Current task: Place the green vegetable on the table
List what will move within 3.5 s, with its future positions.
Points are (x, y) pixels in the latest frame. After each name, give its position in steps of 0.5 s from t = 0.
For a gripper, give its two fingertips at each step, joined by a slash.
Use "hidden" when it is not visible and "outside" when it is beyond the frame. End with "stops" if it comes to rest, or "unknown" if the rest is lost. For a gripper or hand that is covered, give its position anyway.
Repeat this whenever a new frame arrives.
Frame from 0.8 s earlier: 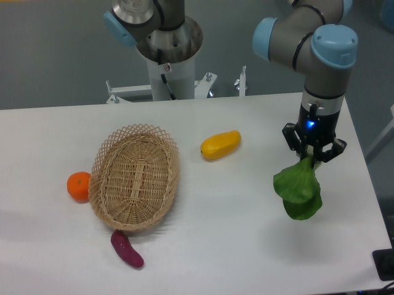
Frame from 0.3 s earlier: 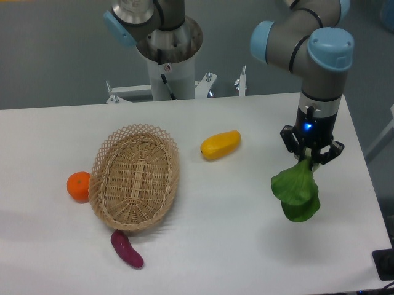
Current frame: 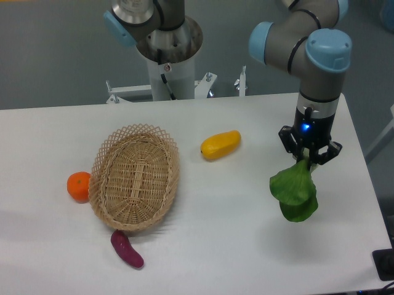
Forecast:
green leafy vegetable: (296, 189) (292, 190) (281, 207) (255, 225) (233, 239) (228, 238) (231, 237) (232, 237)
gripper: (308, 170)/(299, 166) (305, 171)/(296, 167) (292, 185)/(283, 181) (260, 211)/(250, 209) (241, 218)/(232, 215) (239, 216)/(227, 213) (254, 218)/(221, 208) (288, 221)/(249, 213)

